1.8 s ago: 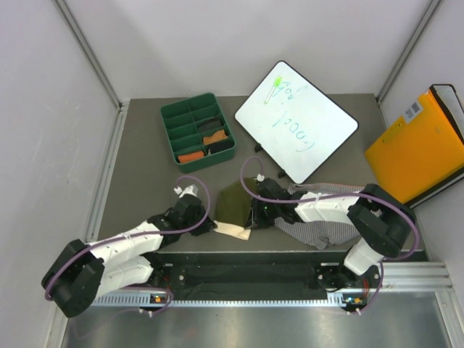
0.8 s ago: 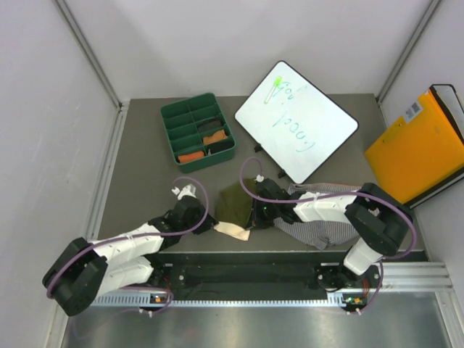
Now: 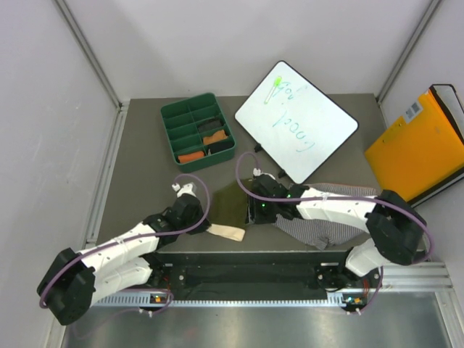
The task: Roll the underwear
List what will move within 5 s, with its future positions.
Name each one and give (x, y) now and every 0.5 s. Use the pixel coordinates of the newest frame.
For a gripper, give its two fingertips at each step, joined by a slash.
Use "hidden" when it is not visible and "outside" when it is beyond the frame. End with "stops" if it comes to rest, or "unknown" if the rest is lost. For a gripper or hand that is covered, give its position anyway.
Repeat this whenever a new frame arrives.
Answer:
olive underwear with cream waistband: (233, 208) (232, 208) (235, 208) (239, 208) (243, 208) (246, 208) (246, 208) stops
robot's left gripper: (209, 224)/(209, 224) (207, 224)/(207, 224) (214, 219)/(214, 219) (224, 219)/(224, 219) (236, 224)/(236, 224) (240, 228)/(240, 228) (242, 229)/(242, 229) (242, 231)/(242, 231) (242, 231)/(242, 231) (242, 231)/(253, 233) (226, 219)/(241, 219)
robot's right gripper: (247, 222)/(255, 222) (226, 234)/(227, 233) (224, 234)/(226, 234) (243, 227)/(246, 227) (248, 235)/(250, 235) (246, 234)/(250, 234) (254, 213)/(268, 215) (238, 205)/(254, 205) (246, 204)/(248, 204) (250, 205)/(250, 205) (250, 206)/(250, 206)

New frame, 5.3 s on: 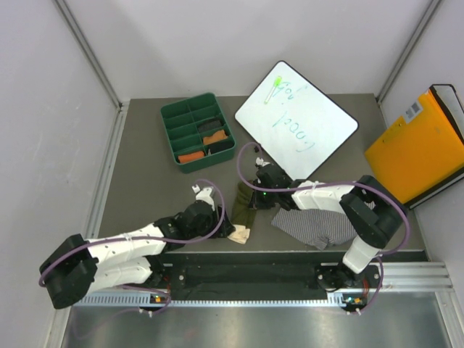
olive underwear with cream waistband: (244, 211) (245, 211) (247, 211) (249, 211) stops
robot's left gripper: (221, 228)/(234, 228) (230, 232)/(237, 231) (240, 233)/(240, 233) (241, 233)/(241, 233) (242, 233)/(242, 233) (244, 233)/(244, 233) (245, 234)/(245, 234) (246, 234)/(246, 234) (245, 234)/(245, 234) stops
robot's right gripper: (250, 206)/(250, 206) (249, 206)/(249, 206) (251, 204)/(252, 204) (253, 200)/(254, 200) (259, 201)/(259, 201) (255, 197)/(264, 196) (239, 182)/(248, 179) (241, 188)/(246, 186) (243, 187)/(243, 187) (242, 182)/(246, 181) (260, 184)/(273, 179)

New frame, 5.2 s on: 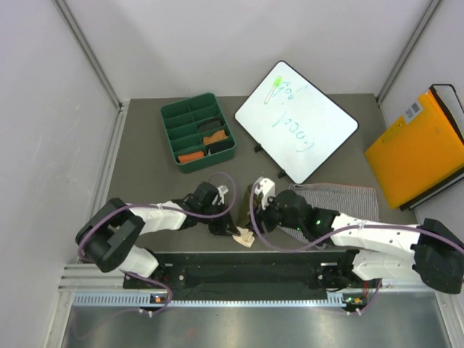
robot's left gripper: (238, 234)/(238, 234) (234, 238)/(234, 238) (232, 240)/(232, 240) (228, 242)/(229, 241) (218, 224)/(226, 222) (225, 216)/(232, 216) (235, 221)/(241, 222) (243, 218)/(244, 218) (245, 217)/(246, 217) (244, 217)/(245, 217) (232, 215)/(244, 216)
robot's right gripper: (246, 223)/(256, 210) (235, 248)/(242, 231) (232, 252)/(238, 235) (233, 244)/(233, 244) (238, 237)/(238, 237) (242, 229)/(242, 229) (245, 228)/(245, 228) (244, 226)/(250, 224) (254, 223)/(266, 221) (252, 221)/(262, 222) (258, 222)/(258, 222)

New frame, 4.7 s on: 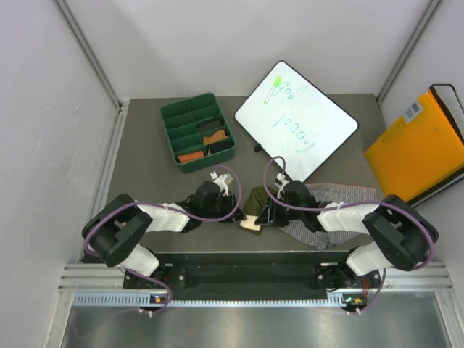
olive underwear with cream waistband: (254, 210) (252, 209) (249, 209) (247, 211) (246, 214) (244, 216) stops
robot's left gripper: (242, 217)/(245, 217) (232, 216)/(244, 217) (241, 217)/(241, 217) (233, 223)/(233, 223) (232, 226)/(232, 226) (232, 226)/(232, 226) (216, 220)/(226, 219) (220, 216)/(230, 216) (233, 216)/(240, 218) (237, 223)/(240, 223) (242, 218)/(242, 218)
robot's right gripper: (256, 222)/(261, 223) (256, 222)/(256, 222) (252, 220)/(257, 220) (238, 225)/(248, 214) (237, 242)/(244, 228) (238, 233)/(241, 228) (240, 235)/(240, 235) (241, 231)/(241, 231) (242, 230)/(242, 230) (244, 229)/(244, 229) (247, 221)/(259, 219)

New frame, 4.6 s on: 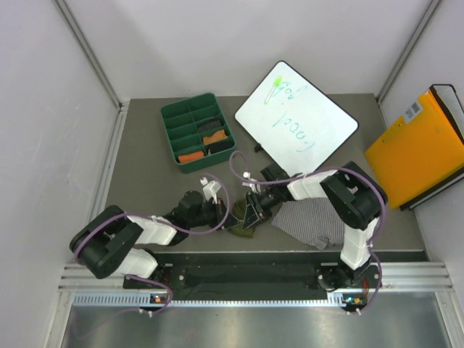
robot's left gripper: (240, 222)/(240, 222) (242, 218)/(242, 218) (241, 218)/(241, 218) (227, 220)/(237, 219) (226, 223)/(238, 222) (233, 222)/(233, 222) (231, 222)/(231, 222) (231, 224)/(231, 224) (225, 225)/(232, 224) (218, 223)/(226, 222) (220, 222)/(229, 222)
robot's right gripper: (243, 228)/(245, 228) (251, 225)/(263, 223) (245, 224)/(256, 224) (249, 225)/(250, 225) (249, 225)/(249, 225) (246, 221)/(256, 220) (236, 234)/(246, 217) (237, 238)/(244, 221) (239, 229)/(240, 228) (236, 231)/(237, 231) (237, 227)/(238, 227)

